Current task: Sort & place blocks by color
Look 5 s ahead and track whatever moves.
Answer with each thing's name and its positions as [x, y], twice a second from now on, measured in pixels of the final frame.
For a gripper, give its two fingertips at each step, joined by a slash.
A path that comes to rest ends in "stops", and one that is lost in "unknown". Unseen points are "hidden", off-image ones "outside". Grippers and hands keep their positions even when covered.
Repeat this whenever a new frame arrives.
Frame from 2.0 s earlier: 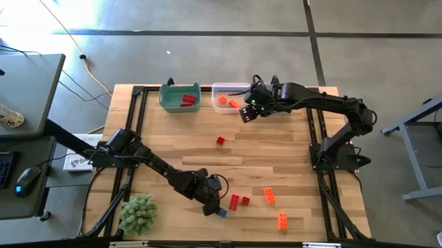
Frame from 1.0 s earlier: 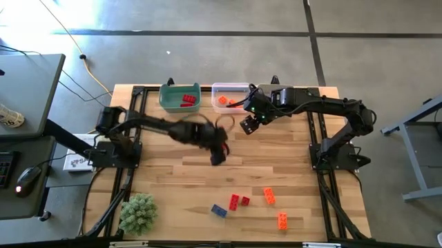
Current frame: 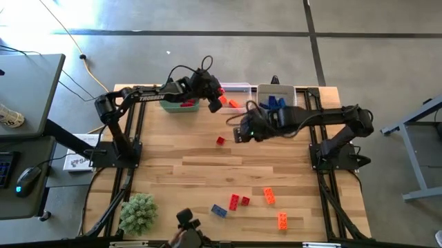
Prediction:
orange rectangular block: [220, 91] [226, 92] [232, 92] stops
robot's left gripper: [220, 90]/[222, 94] [219, 88]/[221, 94] [222, 90]/[225, 97] [219, 95]/[222, 102] [210, 101]/[212, 109] [206, 106]/[208, 115] [206, 104]/[208, 112] [205, 102]/[207, 111] [207, 100]/[209, 109] [203, 82]/[207, 90] [200, 82]/[204, 89]
robot's right gripper: [241, 136]/[251, 134] [234, 162]/[244, 161] [237, 179]/[247, 180] [240, 191]/[251, 193] [242, 199]/[253, 201] [243, 199]/[253, 201] [241, 198]/[251, 200] [244, 201]/[253, 203] [243, 202]/[248, 203] [232, 175]/[237, 176] [228, 141]/[233, 140]

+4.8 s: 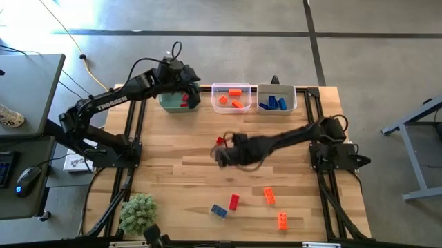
small red block: hidden hidden [222, 101] [216, 81] [212, 78] [210, 83] [210, 85] [210, 83] stops
robot's left gripper: [201, 80]/[205, 88] [199, 84]/[203, 90] [200, 87]/[203, 92] [197, 84]/[201, 88] [200, 85]/[202, 89] [205, 85]/[205, 94] [208, 82]/[209, 92] [211, 80]/[211, 89] stops
robot's right gripper: [228, 155]/[233, 155] [226, 123]/[230, 121] [219, 106]/[221, 103] [215, 85]/[217, 82] [210, 82]/[211, 80] [209, 86]/[210, 86] [210, 88]/[210, 88] [209, 86]/[209, 86] [209, 84]/[209, 84] [208, 84]/[209, 84] [209, 77]/[210, 78]

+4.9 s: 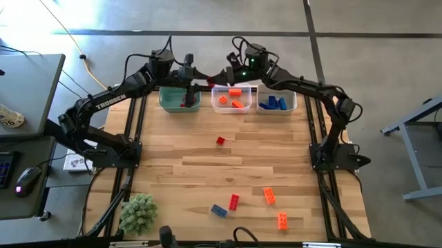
small red block: [211, 81] [196, 81] [185, 83] [186, 92] hidden [180, 100] hidden hidden hidden hidden hidden
robot's left gripper: [212, 80]/[213, 86] [201, 75]/[202, 80] [182, 82]/[185, 86] [184, 93]/[186, 97] [181, 94]/[185, 100] [181, 95]/[187, 102] [191, 102]/[195, 110] [197, 115]/[201, 124] [199, 122]/[202, 131] [199, 119]/[202, 128] [203, 111]/[205, 121]
robot's right gripper: [208, 80]/[209, 81] [211, 72]/[213, 73] [213, 108]/[217, 105] [226, 135]/[234, 130] [237, 159]/[246, 154] [251, 182]/[261, 176] [264, 195]/[273, 189] [266, 197]/[276, 192] [267, 200]/[276, 196] [268, 197]/[273, 195] [247, 167]/[251, 166]

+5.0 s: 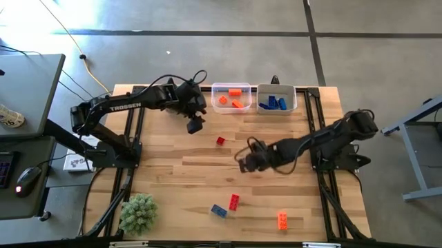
orange rectangular block: hidden [233, 120] [236, 94] [239, 79] [239, 81] [237, 90] [238, 93] [239, 96] stops
robot's left gripper: [203, 111]/[205, 121] [206, 109]/[208, 119] [206, 108]/[208, 118] [207, 107]/[209, 117] [209, 106]/[212, 115] [209, 106]/[212, 116] [209, 106]/[211, 115] [208, 103]/[211, 114] [213, 120]/[213, 133] [215, 145]/[212, 158] [218, 173]/[213, 187]
robot's right gripper: [247, 167]/[251, 166] [229, 123]/[233, 123] [233, 93]/[236, 92] [238, 79]/[241, 77] [236, 86]/[239, 84] [235, 95]/[239, 94] [235, 96]/[241, 93] [231, 93]/[237, 90] [234, 85]/[241, 81] [236, 91]/[242, 86] [235, 93]/[241, 88]

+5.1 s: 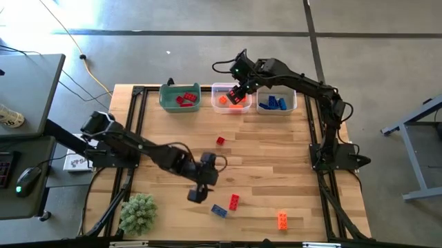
blue rectangular block: [219, 211] [219, 211] [219, 211] [219, 211] [222, 203] [223, 169] [225, 142] [228, 124] [231, 106] [231, 97] [231, 97]
robot's left gripper: [218, 177]/[214, 190] [220, 195]/[215, 209] [219, 204]/[214, 217] [221, 203]/[217, 215] [221, 199]/[219, 203] [218, 170]/[216, 174] [222, 129]/[221, 134] [225, 106]/[225, 111] [229, 101]/[229, 106] [231, 94]/[232, 99] [231, 92]/[231, 99]
robot's right gripper: [236, 94]/[242, 89] [238, 95]/[244, 90] [239, 95]/[246, 90] [239, 95]/[246, 90] [240, 94]/[247, 89] [242, 92]/[249, 87] [238, 93]/[243, 90] [232, 100]/[237, 98] stops

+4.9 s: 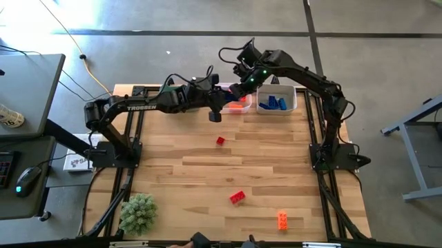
blue rectangular block: [231, 97] hidden [264, 99] [265, 101] [269, 102] [274, 103] stops
robot's left gripper: [231, 93]/[231, 99] [230, 88]/[231, 99] [228, 87]/[230, 98] [222, 89]/[226, 99] [219, 95]/[223, 105] [216, 104]/[221, 112] [216, 111]/[221, 118] [217, 122]/[224, 127] [217, 128]/[225, 133] [217, 137]/[225, 141] [218, 138]/[225, 143]
robot's right gripper: [233, 99]/[235, 98] [245, 96]/[247, 94] [270, 90]/[273, 88] [270, 99]/[272, 97] [269, 100]/[275, 96] [268, 101]/[275, 98] [262, 107]/[270, 104] [262, 108]/[269, 103] [261, 107]/[267, 102] stops

